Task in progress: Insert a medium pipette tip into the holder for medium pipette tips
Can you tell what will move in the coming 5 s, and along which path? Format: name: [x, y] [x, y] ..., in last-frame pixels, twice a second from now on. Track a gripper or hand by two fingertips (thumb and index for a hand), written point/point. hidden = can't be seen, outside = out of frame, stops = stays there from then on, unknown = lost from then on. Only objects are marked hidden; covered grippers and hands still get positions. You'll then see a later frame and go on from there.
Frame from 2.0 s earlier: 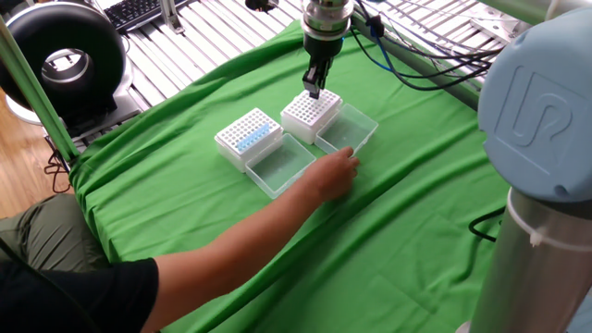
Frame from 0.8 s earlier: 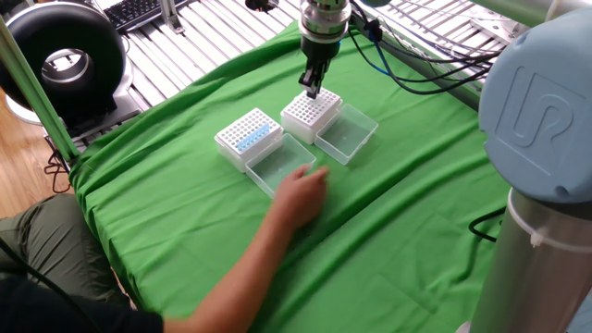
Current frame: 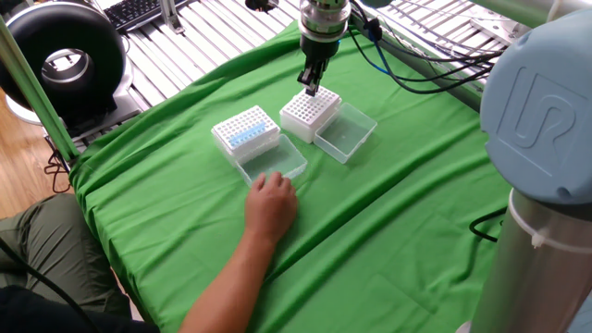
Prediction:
white tip box with blue tips and clear lid: [258, 148] [251, 145] [248, 143] [256, 139] [261, 137] [260, 136] [255, 135] stops
blue pipette tip: hidden [313, 93] [312, 83] [291, 82] [272, 85] [262, 91] [260, 94] [257, 98] [256, 101] [257, 105] [258, 110]
human hand: [252, 186]/[263, 173] [238, 176]/[260, 171] [234, 177]/[255, 170] [253, 179]/[269, 169] [261, 180]/[276, 169] [259, 180]/[271, 169] [254, 180]/[262, 167] stops
gripper: [309, 94]/[311, 93] [312, 85]/[312, 85] [310, 72]/[310, 72] [294, 66]/[294, 66] [270, 73]/[270, 73] [257, 79]/[257, 79] [255, 84]/[255, 83] [253, 87]/[253, 87] [253, 90]/[253, 90] [253, 94]/[255, 92] [256, 103]/[263, 95]

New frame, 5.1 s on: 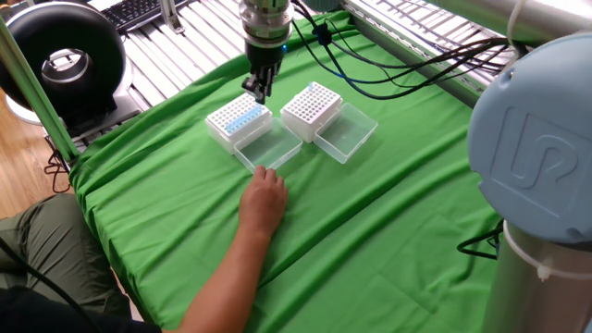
blue pipette tip: [311, 91] [311, 91] [311, 91] [311, 91] hidden hidden hidden [314, 88] [308, 80] [296, 75] [274, 89]
gripper: [259, 104]/[265, 95] [275, 99]/[280, 90] [297, 93]/[300, 83] [307, 88]/[310, 78] [307, 89]/[310, 80] [308, 90]/[309, 85] [309, 89]/[310, 85] [311, 81]/[312, 78] [306, 69]/[308, 66] [292, 67]/[294, 64] [273, 77]/[275, 74]

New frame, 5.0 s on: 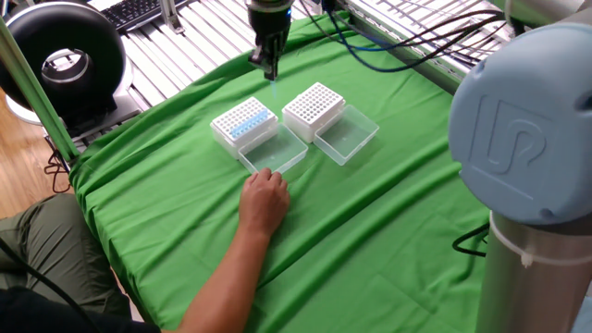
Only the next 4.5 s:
white tip box with blue tips and clear lid: [257, 138] [257, 138] [256, 137] [256, 137] [256, 137] [255, 137] [251, 140] [214, 196] [235, 178] [261, 156]
blue pipette tip: [264, 115] [264, 115] [263, 114] [263, 114] [263, 114] [262, 114] [260, 117] [212, 169] [237, 153] [268, 133]
blue pipette tip: [274, 89] [268, 95] [266, 100] [265, 103] [266, 109] [266, 114] [265, 116] [215, 166] [240, 150] [272, 131]
human hand: [254, 175]/[266, 168] [253, 175]/[265, 168] [252, 175]/[263, 168] [252, 176]/[264, 168] [253, 176]/[265, 168] [251, 176]/[263, 168] [244, 182]/[254, 172] [241, 237]/[250, 222] [249, 220]/[260, 207] [260, 200]/[272, 189]
gripper: [270, 79]/[272, 76] [263, 86]/[265, 84] [262, 92]/[264, 89] [262, 95]/[264, 92] [262, 104]/[269, 95] [273, 108]/[279, 99] [290, 100]/[297, 92] [297, 88]/[303, 82] [307, 74]/[313, 68] [310, 70]/[316, 65]

